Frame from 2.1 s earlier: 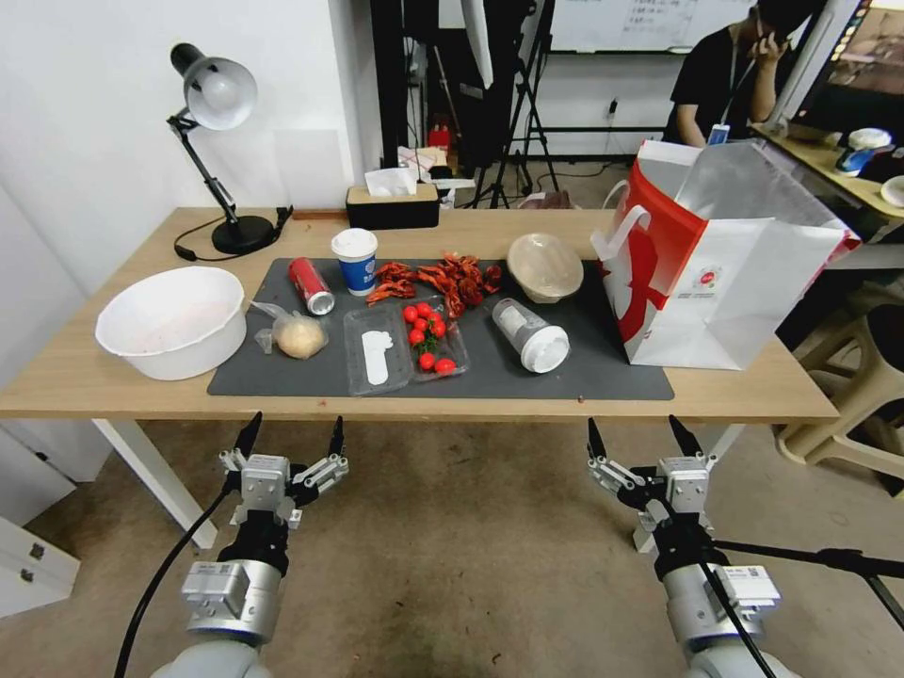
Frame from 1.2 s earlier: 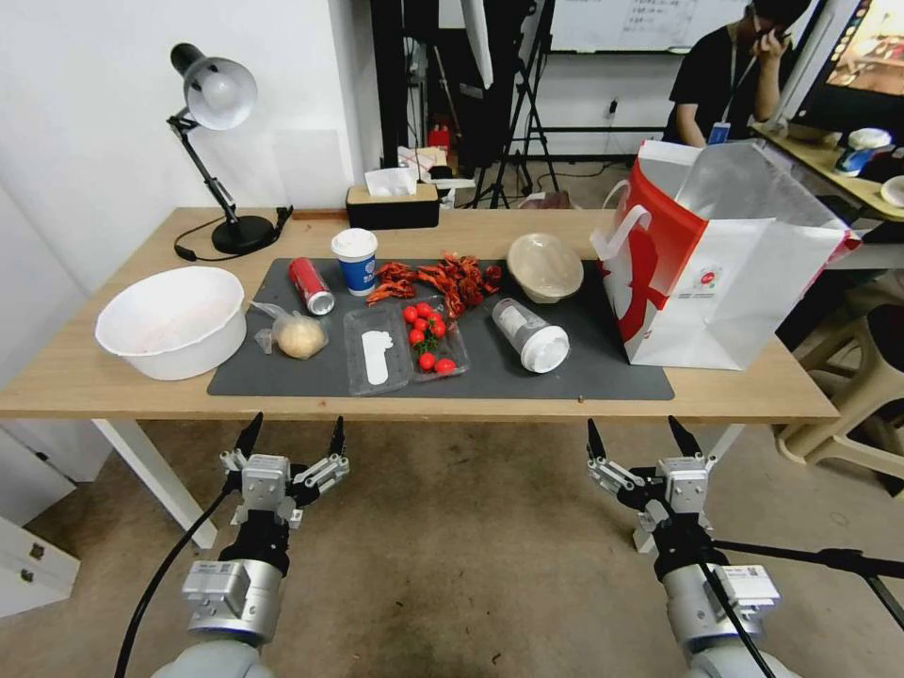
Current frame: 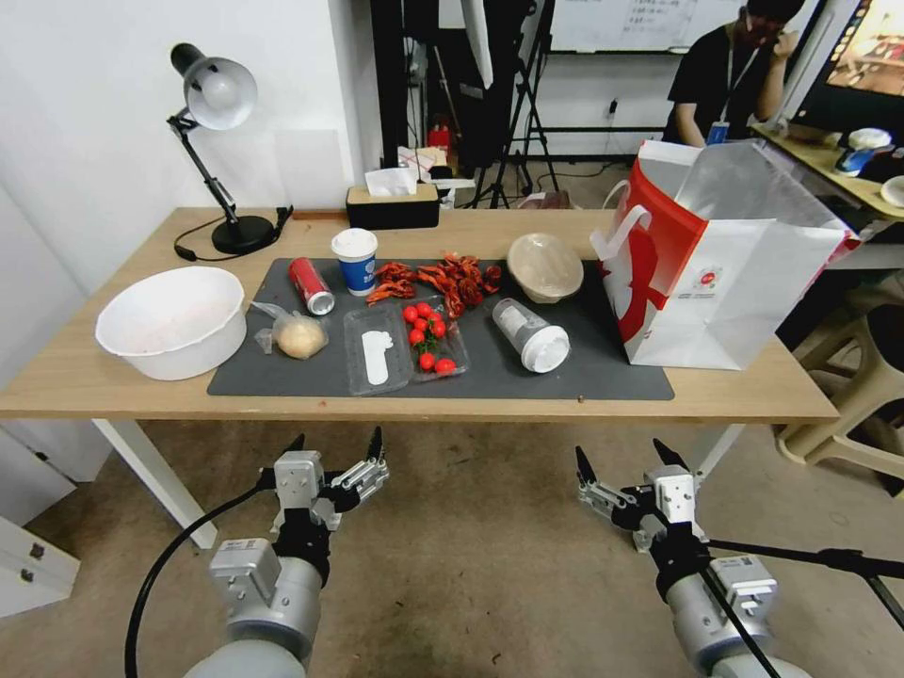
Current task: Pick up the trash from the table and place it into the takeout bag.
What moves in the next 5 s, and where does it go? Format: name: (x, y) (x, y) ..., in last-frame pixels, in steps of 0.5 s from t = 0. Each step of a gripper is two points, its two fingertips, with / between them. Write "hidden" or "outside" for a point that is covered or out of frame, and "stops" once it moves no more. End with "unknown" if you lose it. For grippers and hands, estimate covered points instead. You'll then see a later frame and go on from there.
clear plastic cup with white lid: (530, 335) (530, 335) (530, 335) (530, 335) (530, 335) (529, 335) (547, 296) (669, 176) (802, 105) hidden hidden
robot's left gripper: (307, 438)/(380, 430) (307, 433)/(379, 429) (294, 435)/(367, 428) (291, 439)/(363, 431) stops
robot's right gripper: (654, 444)/(579, 452) (643, 392)/(572, 402) (610, 330)/(547, 345) (579, 302)/(522, 318) (563, 330)/(510, 344) (558, 339)/(509, 352) (559, 327)/(523, 338) (679, 199)/(628, 209) (846, 139)/(780, 139) (832, 166)/(745, 168) (802, 154)/(720, 155)

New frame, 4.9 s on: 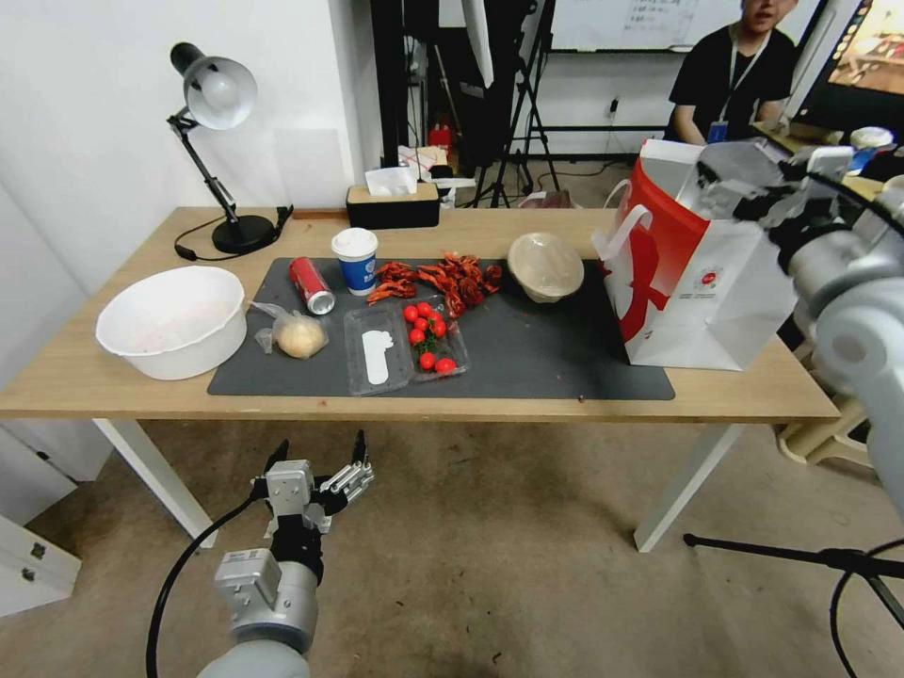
beige paper bowl: (545, 267) (545, 267) (545, 267) (545, 267) (545, 267) (545, 267) (545, 267) (545, 266) (544, 263) (542, 242) (598, 185)
robot's right gripper: (804, 154)/(721, 155) (767, 172)/(688, 175) (682, 297)/(611, 315) (690, 435)/(618, 438) (678, 421)/(609, 425) (650, 362)/(599, 344) (610, 344)/(572, 315) (568, 323)/(546, 281) (558, 297)/(549, 275) (558, 295)/(556, 291) (572, 238)/(569, 237)

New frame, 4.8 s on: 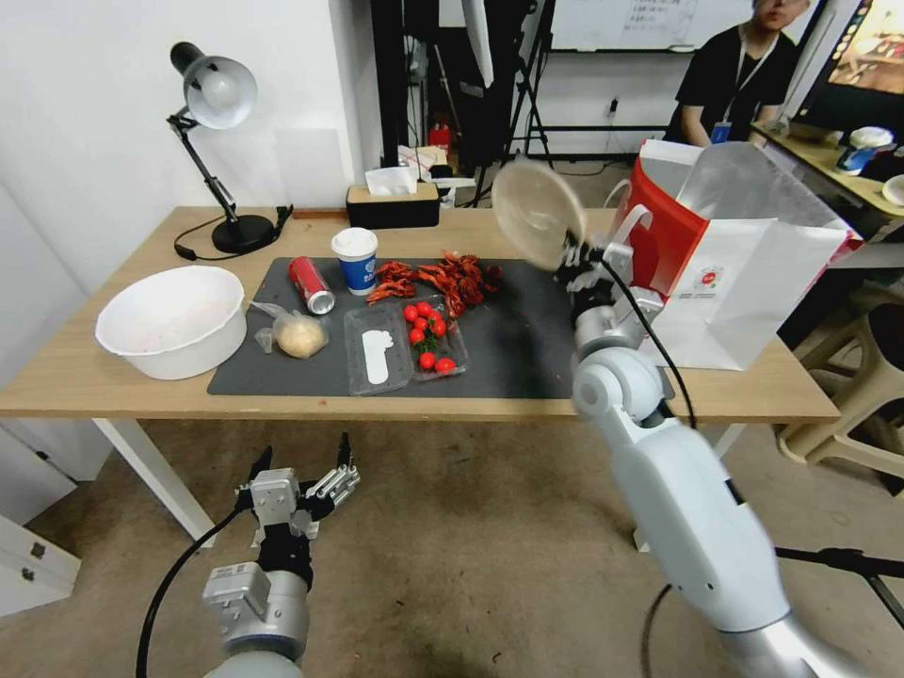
beige paper bowl: (540, 215) (686, 141) (758, 134) (734, 192) hidden hidden hidden hidden hidden hidden hidden
robot's left gripper: (276, 450)/(348, 437) (274, 450)/(346, 436) (275, 452)/(347, 439) (282, 456)/(353, 443) (278, 453)/(350, 440) (278, 454)/(350, 441) (280, 453)/(352, 440) (281, 455)/(352, 443) (281, 448)/(351, 435) (251, 406)/(320, 395) (280, 314)/(338, 325)
robot's right gripper: (561, 273)/(559, 271) (635, 141)/(630, 142) (818, 92)/(810, 92) (839, 158)/(769, 158) (805, 162)/(715, 161) (707, 198)/(630, 209) (706, 365)/(632, 372) (692, 431)/(621, 432) (684, 433)/(614, 436) (666, 414)/(598, 421) (669, 422)/(600, 430)

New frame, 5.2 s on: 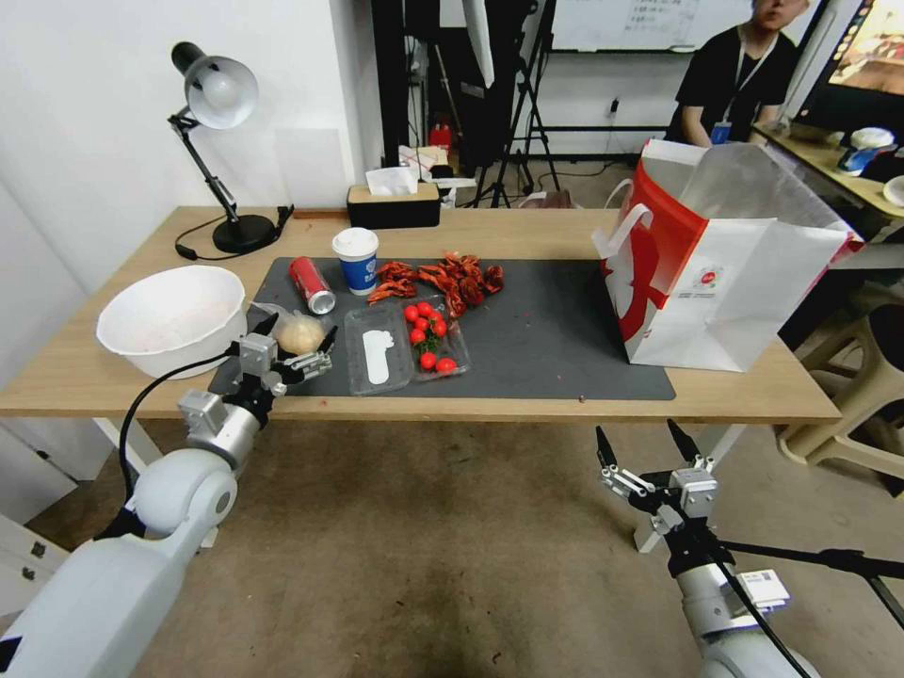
bun in plastic bag: (295, 333) (296, 332) (298, 331) (296, 329) (302, 312) (345, 243) (442, 173) (549, 143) (639, 139) (687, 125) (692, 131)
robot's left gripper: (280, 316)/(337, 328) (272, 309)/(327, 321) (279, 326)/(332, 332) (280, 332)/(327, 336) (296, 325)/(313, 327) (331, 267)/(337, 268) (452, 182)/(456, 185) (532, 155)/(536, 158) (625, 167)/(630, 170) (686, 145)/(690, 148) (699, 132)/(703, 136)
robot's right gripper: (667, 422)/(598, 430) (671, 426)/(602, 433) (670, 432)/(601, 439) (670, 435)/(601, 442) (668, 436)/(599, 442) (665, 435)/(596, 443) (664, 433)/(594, 441) (665, 435)/(594, 443) (671, 441)/(599, 448) (673, 442)/(601, 448) (678, 447)/(605, 452)

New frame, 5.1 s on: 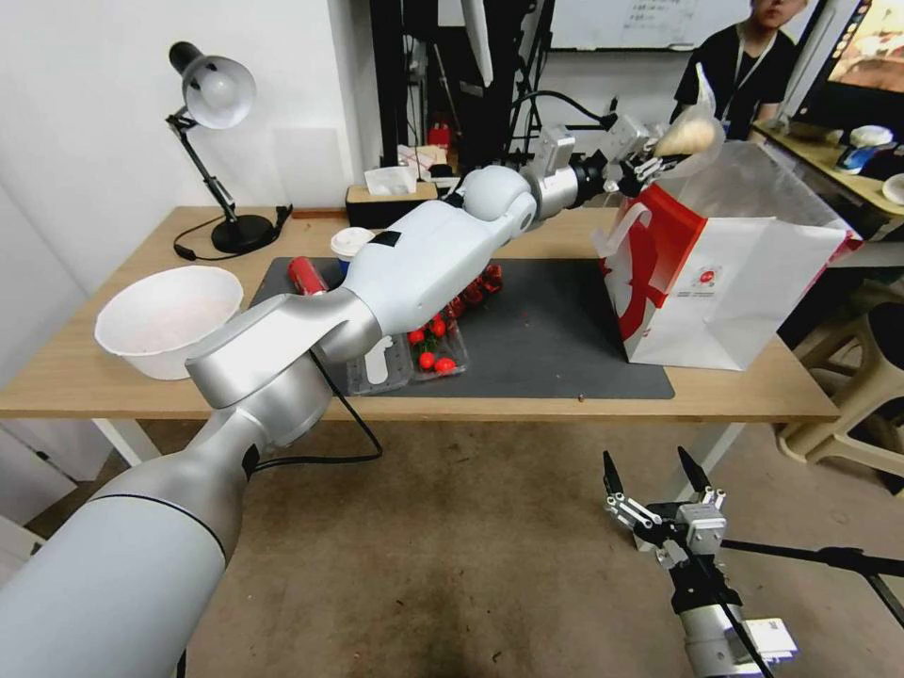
bun in plastic bag: (688, 136) (696, 158) (696, 168) hidden hidden hidden hidden hidden hidden hidden hidden
robot's left gripper: (693, 142)/(696, 145) (698, 167)/(701, 172) (694, 156)/(712, 186) (685, 144)/(718, 202) (656, 98)/(715, 134) (602, 129)/(674, 146) (469, 188)/(534, 198) (370, 241)/(432, 249) (290, 342)/(356, 346) (270, 362)/(339, 363) (268, 359)/(337, 360)

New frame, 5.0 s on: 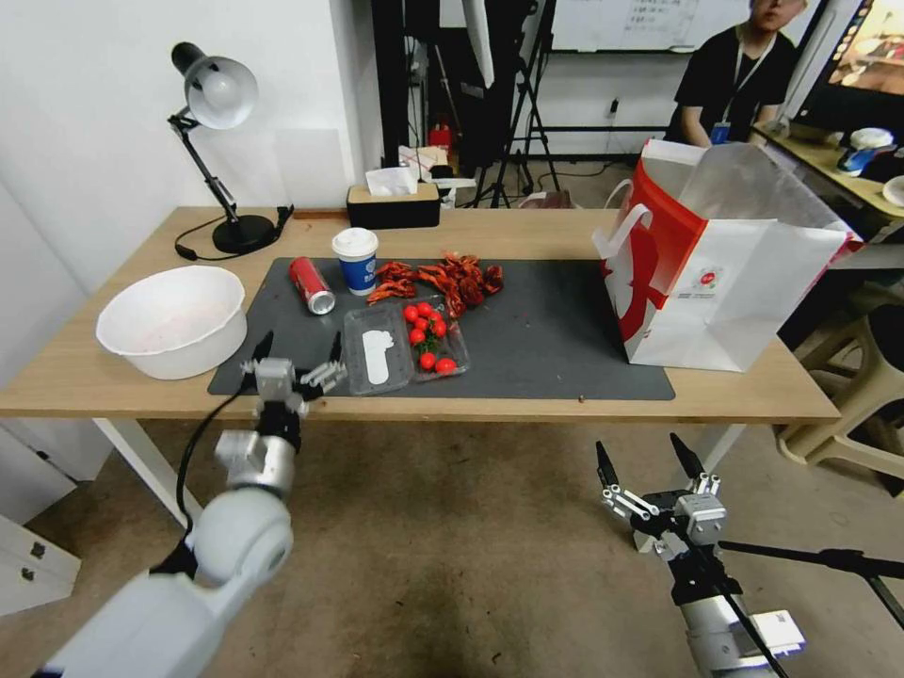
red soda can: (311, 285) (311, 285) (311, 285) (311, 285) (305, 285) (289, 242) (377, 110) (592, 84) (751, 122) (785, 153) hidden
robot's left gripper: (268, 359)/(337, 360) (279, 299)/(341, 298) (280, 283)/(336, 281) (282, 297)/(335, 293) (292, 296)/(325, 292) (295, 296)/(321, 293) (275, 216)/(305, 212) (555, 87)/(587, 96) (723, 122)/(749, 148) (758, 149)/(770, 186) (749, 132)/(763, 198)
robot's right gripper: (669, 437)/(597, 446) (671, 437)/(599, 445) (679, 442)/(607, 448) (680, 444)/(608, 449) (680, 444)/(608, 450) (679, 444)/(607, 450) (675, 443)/(603, 449) (674, 441)/(601, 447) (677, 449)/(603, 454) (685, 451)/(610, 455) (686, 452)/(610, 456)

